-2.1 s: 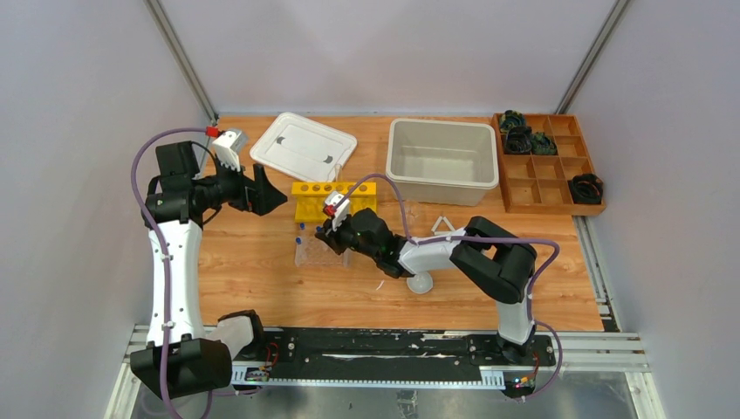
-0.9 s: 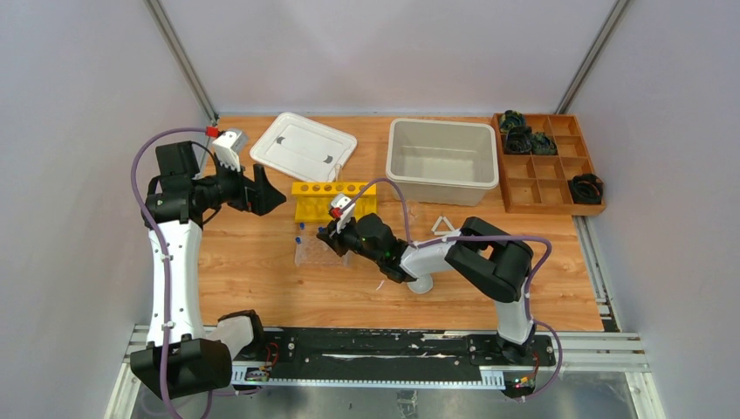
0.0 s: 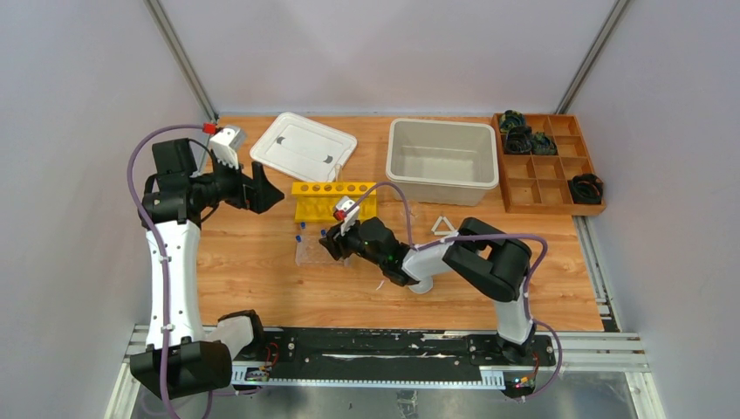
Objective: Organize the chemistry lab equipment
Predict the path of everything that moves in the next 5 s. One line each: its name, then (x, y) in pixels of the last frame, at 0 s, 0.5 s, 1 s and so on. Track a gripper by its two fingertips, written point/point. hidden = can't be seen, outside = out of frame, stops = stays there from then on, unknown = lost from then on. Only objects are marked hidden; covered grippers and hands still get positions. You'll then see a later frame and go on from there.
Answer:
blue-capped test tube: hidden (350, 247) hidden hidden hidden hidden hidden (298, 178) (287, 181) (281, 181) (280, 181)
robot's left gripper: (257, 183)/(284, 193) (255, 181)/(283, 192) (255, 181)/(283, 192) (255, 181)/(283, 192) (255, 181)/(282, 192) (254, 180)/(282, 191) (257, 179)/(284, 192) (273, 183)/(292, 195) (282, 190)/(294, 198) stops
robot's right gripper: (319, 240)/(330, 229) (336, 223)/(350, 216) (352, 244)/(363, 240) (348, 246)/(358, 242) (349, 245)/(357, 242) (359, 242)/(362, 241) (351, 206)/(354, 205) (302, 176)/(305, 175) (282, 175)/(284, 174) (276, 179)/(283, 176) (272, 172)/(284, 166)

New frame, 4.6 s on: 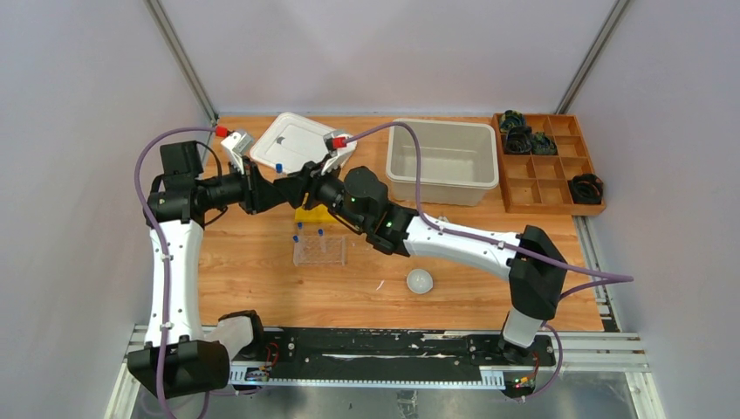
blue-capped test tube: (281, 181) (280, 182) (302, 193) (330, 213) (329, 227) (326, 240) (326, 248) (328, 251) (330, 252) stops
robot's left gripper: (287, 194)/(290, 195) (285, 194)/(287, 196) (280, 190)/(291, 200) (257, 182)/(285, 193) (249, 183)/(279, 192) (251, 182)/(280, 192) (251, 182)/(280, 192) (250, 182)/(280, 192) (250, 182)/(280, 192) (250, 181)/(280, 192) (248, 175)/(279, 187)
robot's right gripper: (275, 181)/(286, 176) (271, 174)/(282, 168) (275, 177)/(277, 175) (326, 210)/(328, 208) (323, 239)/(325, 237) (318, 241)/(319, 239) (321, 246)/(322, 244) (323, 249)/(324, 247) (326, 250)/(327, 248) (326, 254)/(331, 245) (329, 235)/(341, 219)

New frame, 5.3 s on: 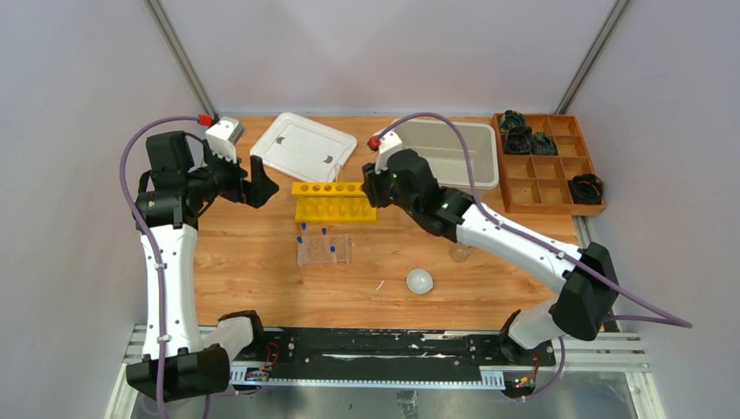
clear glass flask: hidden hidden (410, 214) (411, 211) (412, 209) hidden (460, 156) (461, 163) (465, 165) hidden (465, 166)
robot's right gripper: (363, 186)/(372, 181) (408, 216)/(421, 213) (398, 213)/(409, 209) (403, 214)/(403, 214) (406, 174)/(406, 174) (445, 145)/(445, 145) (460, 152)/(460, 152) (459, 158)/(462, 158) (456, 144)/(475, 142) (441, 187)/(467, 185) (458, 239)/(477, 238)

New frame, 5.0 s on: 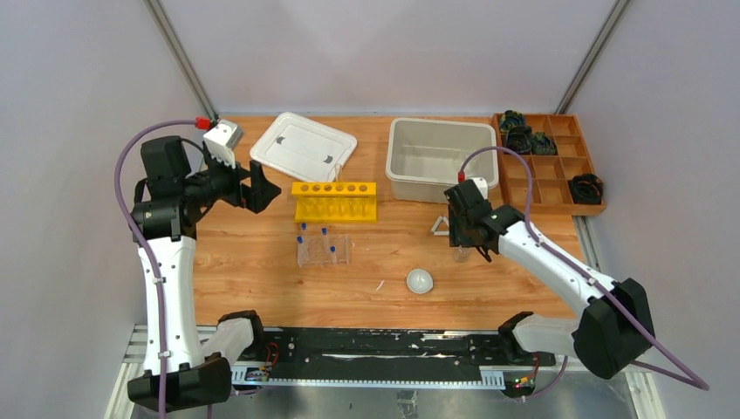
small glass beaker: (464, 249) (461, 249) (459, 250) (433, 170) (411, 152) hidden hidden (405, 154) stops
robot's right gripper: (459, 239)/(476, 238) (457, 241)/(470, 240) (456, 239)/(468, 238) (434, 159)/(448, 158) (408, 141)/(419, 138) (403, 149)/(413, 146) (395, 137)/(417, 131) (426, 164)/(443, 162) (437, 226)/(450, 225) (429, 225)/(442, 224) (428, 226)/(438, 226)

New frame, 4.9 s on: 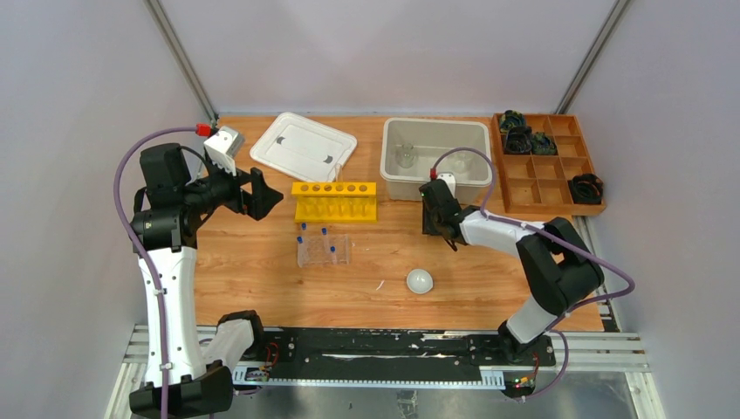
robot's right gripper: (428, 225)/(438, 225) (439, 244)/(448, 244) (440, 245)/(444, 245) (435, 208)/(435, 208) (445, 149)/(445, 149) (449, 164)/(449, 164) (445, 175)/(453, 178) (443, 154)/(460, 159) (402, 256)/(421, 247) (400, 283)/(413, 275) (407, 286)/(412, 282)

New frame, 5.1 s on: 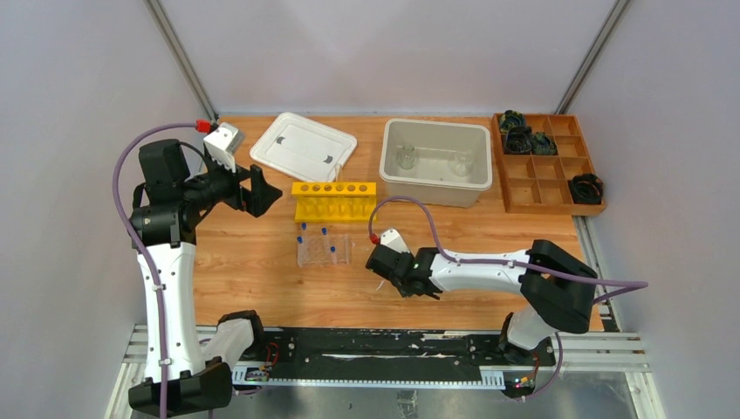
beige plastic bin: (436, 161) (436, 161) (436, 161) (436, 161) (435, 172) (435, 178) stops
clear glass flask: (460, 164) (460, 164) hidden (460, 164) hidden hidden hidden (457, 180) (459, 185) (459, 185) hidden
small glass beaker: (406, 156) (406, 156) (406, 156) (406, 156) (402, 170) (400, 177) stops
robot's left gripper: (252, 173)/(282, 190) (253, 173)/(283, 190) (253, 175)/(282, 192) (250, 187)/(279, 203) (250, 192)/(279, 208) (251, 194)/(280, 209) (252, 197)/(280, 212) (253, 197)/(280, 212) (257, 177)/(283, 187) (249, 161)/(275, 162) (254, 167)/(274, 163)
robot's right gripper: (409, 283)/(411, 281) (406, 249)/(406, 249) (412, 145)/(412, 145) (421, 170)/(421, 170) (421, 199)/(421, 199) (416, 207)/(423, 206) (424, 167)/(448, 166) (464, 172)/(481, 174) (476, 196)/(490, 199) (470, 184)/(483, 186) (445, 184)/(458, 183)

